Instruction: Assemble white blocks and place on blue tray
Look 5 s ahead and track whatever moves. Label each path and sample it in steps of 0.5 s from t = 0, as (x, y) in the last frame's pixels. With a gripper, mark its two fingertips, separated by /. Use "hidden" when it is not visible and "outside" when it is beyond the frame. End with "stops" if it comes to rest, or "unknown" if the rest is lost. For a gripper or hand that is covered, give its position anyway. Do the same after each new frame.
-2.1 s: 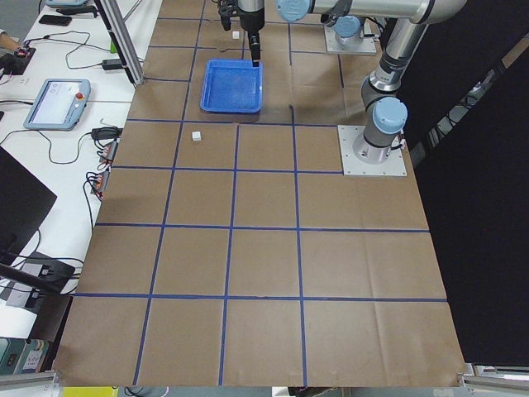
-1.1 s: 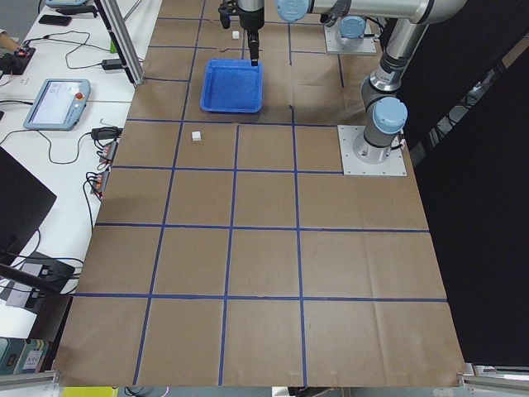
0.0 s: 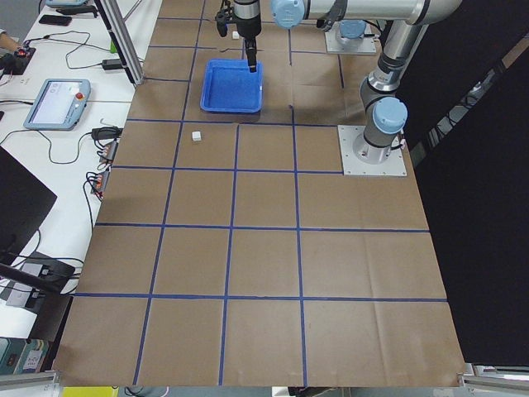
small white block: (197, 136) (197, 136) (197, 136) (197, 136) (197, 136) (197, 136) (195, 135) (204, 122) (219, 105) (227, 99) (233, 96)
small white block: (236, 35) hidden hidden hidden (236, 35) (233, 32) (229, 26) hidden hidden hidden hidden
robot's left gripper: (253, 71)/(252, 55) (236, 93)/(235, 76) (214, 116)/(214, 99) (203, 129)/(203, 113) (200, 138)/(200, 122) (200, 141)/(200, 128) (198, 140)/(198, 132) (197, 131)/(200, 125) (217, 109)/(223, 105) (226, 103)/(234, 101) (232, 100)/(239, 99)
robot's right gripper: (244, 10)/(229, 8) (247, 21)/(230, 22) (244, 34)/(228, 32) (245, 37)/(229, 36) (243, 39)/(230, 38) (236, 37)/(230, 36) (232, 28)/(226, 27) (233, 36)/(226, 35) (241, 56)/(234, 55) (246, 65)/(239, 63) (235, 51)/(228, 49)

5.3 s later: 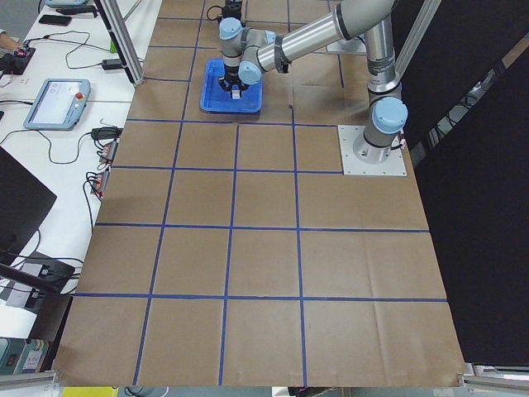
small white block: hidden hidden hidden hidden hidden (234, 66) (237, 79) (235, 81) (234, 83) stops
robot's left gripper: (233, 97)/(241, 97) (235, 92)/(242, 92) (232, 93)/(244, 93) (224, 86)/(243, 87) (232, 77)/(252, 72) (245, 68)/(259, 56) (255, 58)/(261, 43) (255, 51)/(259, 35) stops
robot's right gripper: (233, 43)/(226, 41) (233, 40)/(227, 39) (233, 41)/(227, 39) (233, 42)/(227, 40) (234, 53)/(228, 51) (238, 70)/(231, 68) (241, 82)/(234, 81) (239, 86)/(232, 84) stops

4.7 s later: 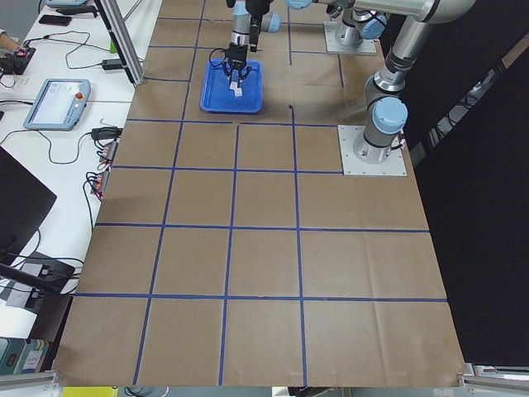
robot's left gripper: (253, 52)/(256, 36) (253, 53)/(256, 37) (254, 56)/(256, 41) (254, 54)/(257, 40) (257, 54)/(259, 39) (257, 54)/(260, 39) (260, 57)/(262, 42) (262, 58)/(265, 44) (260, 57)/(262, 42) (263, 54)/(266, 40) (264, 54)/(267, 40)

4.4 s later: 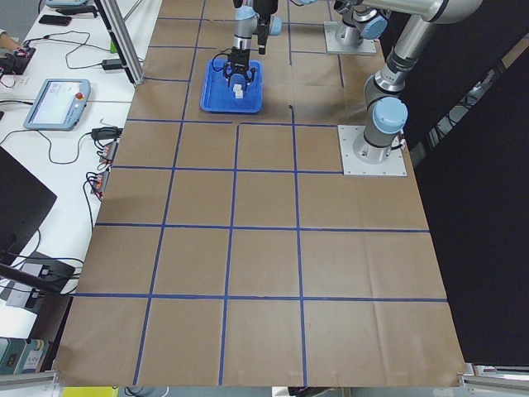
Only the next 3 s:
robot's right gripper: (246, 92)/(230, 89) (243, 92)/(232, 90) (243, 92)/(230, 89) (242, 79)/(224, 75) (237, 42)/(222, 37) (246, 16)/(237, 10) outside

